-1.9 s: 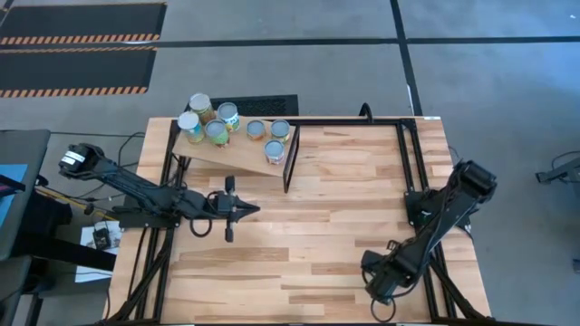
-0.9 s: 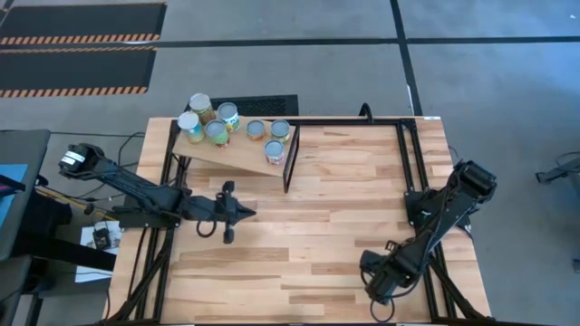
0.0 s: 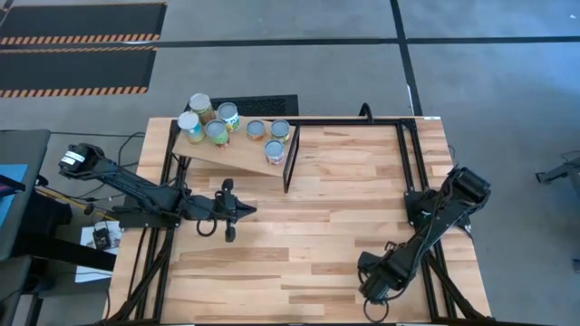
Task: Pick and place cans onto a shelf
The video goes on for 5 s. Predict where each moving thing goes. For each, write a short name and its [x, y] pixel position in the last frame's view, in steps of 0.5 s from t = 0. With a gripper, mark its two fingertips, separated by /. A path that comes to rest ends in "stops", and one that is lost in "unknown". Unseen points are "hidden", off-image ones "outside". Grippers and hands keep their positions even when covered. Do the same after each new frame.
short can with teal label: hidden hidden hidden [320, 261] [309, 254] [287, 239] [270, 231] [266, 231] [265, 230] [265, 230] [263, 225]
robot's left gripper: [257, 210]/[257, 210] [257, 211]/[257, 211] [256, 212]/[256, 212] [256, 212]/[256, 212] [256, 212]/[256, 212] [256, 211]/[256, 211] [256, 211]/[256, 211] [256, 211]/[256, 211] [255, 218]/[255, 218] [259, 232]/[259, 232] [262, 238]/[262, 242]
robot's right gripper: [382, 277]/[382, 277] [346, 271]/[346, 271] [319, 263]/[319, 260] [329, 272]/[328, 261] [319, 268]/[319, 267] [285, 246]/[285, 246] [272, 242]/[272, 242] [266, 239]/[265, 235] [271, 246]/[270, 244] [286, 238]/[286, 238] [304, 219]/[304, 219]

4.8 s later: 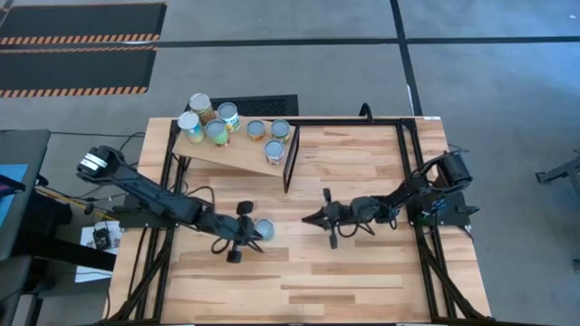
short can with teal label: [265, 230] [260, 218] [255, 206] [251, 170] hidden hidden hidden hidden [251, 146] stops
robot's left gripper: [263, 238]/[262, 239] [265, 234]/[263, 240] [259, 226]/[259, 226] [258, 170]/[258, 170] [256, 154]/[256, 154] [257, 152]/[257, 152] [256, 147]/[257, 150] [254, 147]/[255, 150] [260, 177]/[260, 181] [254, 198]/[254, 199] [239, 197]/[239, 197]
robot's right gripper: [302, 221]/[302, 221] [303, 219]/[303, 219] [303, 219]/[303, 219] [303, 219]/[303, 219] [304, 220]/[304, 219] [304, 220]/[304, 219] [304, 220]/[304, 219] [304, 220]/[304, 219] [307, 216]/[307, 216] [325, 196]/[325, 196] [345, 188]/[345, 188]

